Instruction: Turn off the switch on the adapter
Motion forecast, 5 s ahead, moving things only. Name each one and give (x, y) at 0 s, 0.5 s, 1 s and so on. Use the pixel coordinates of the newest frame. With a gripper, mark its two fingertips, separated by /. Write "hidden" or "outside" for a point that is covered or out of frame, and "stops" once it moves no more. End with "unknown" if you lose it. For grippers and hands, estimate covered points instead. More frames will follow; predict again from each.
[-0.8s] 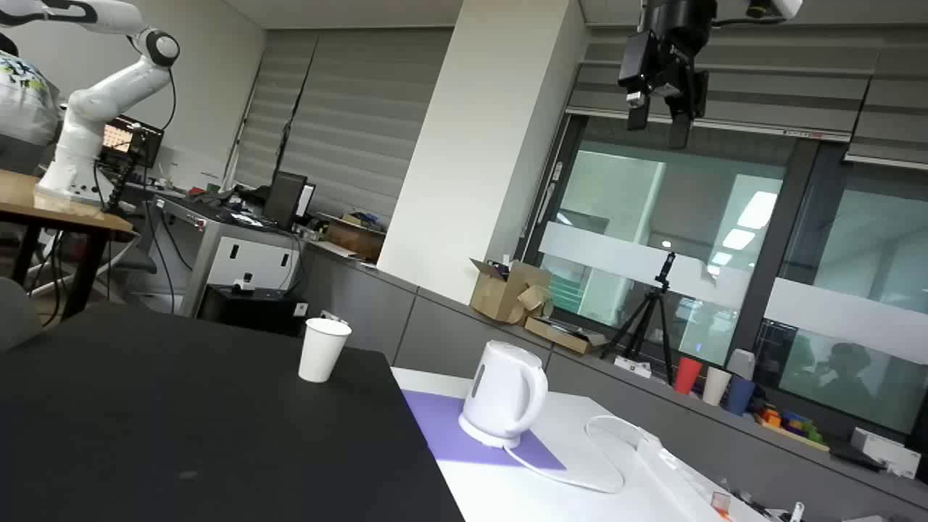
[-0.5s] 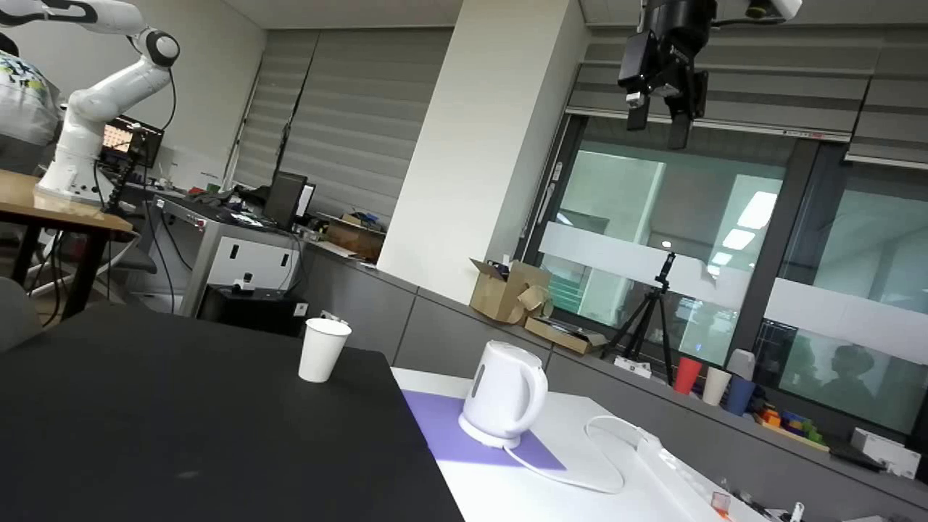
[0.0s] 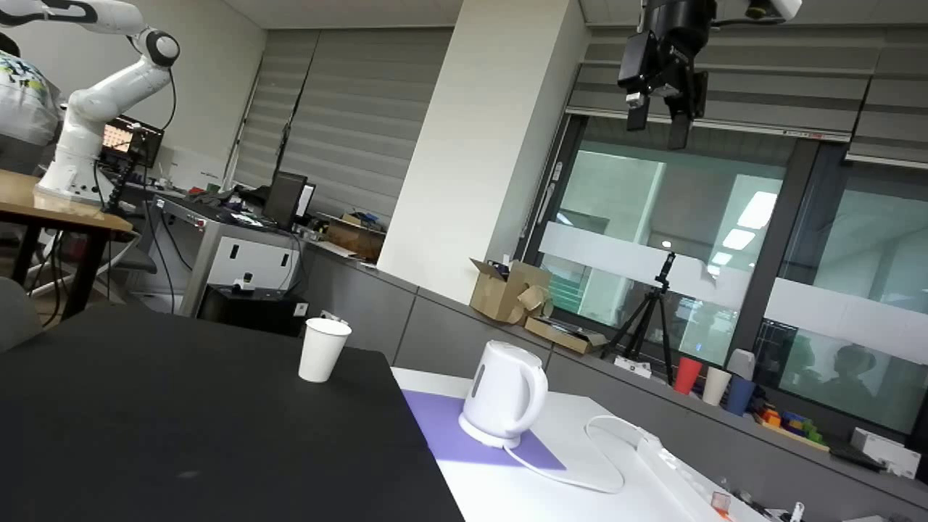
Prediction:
gripper: (672, 148)/(636, 131) (683, 208)/(648, 201) (706, 305)/(691, 302) (742, 382)/(741, 382) (743, 391)/(743, 391) (742, 405)/(741, 405) (754, 468)/(754, 468) (743, 490)/(742, 490) (730, 503)/(729, 502) (729, 516)/(729, 516) (729, 515)/(729, 515)

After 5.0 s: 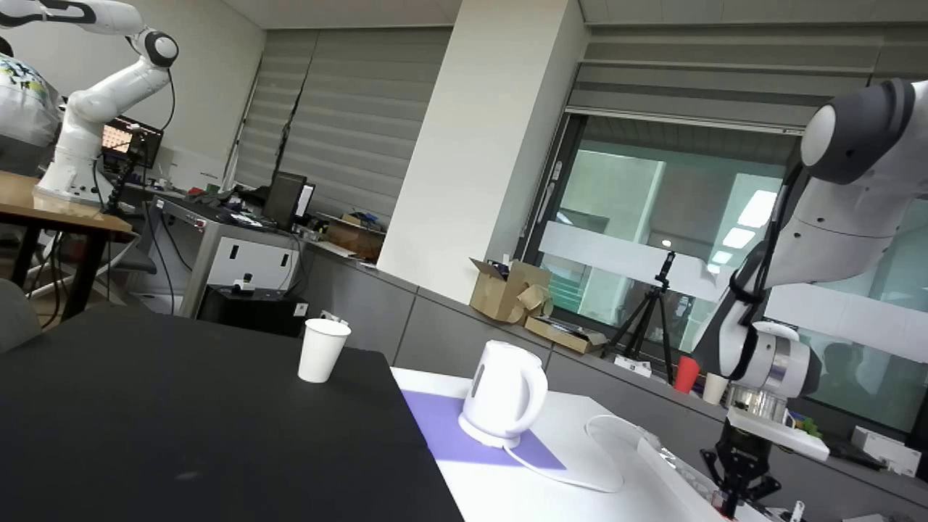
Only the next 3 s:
gripper: (729, 515)/(729, 515) (729, 515)/(728, 514) (728, 514)/(727, 514) (738, 513)/(737, 513) (749, 438)/(748, 438) (793, 401)/(770, 410) (821, 363)/(787, 363)

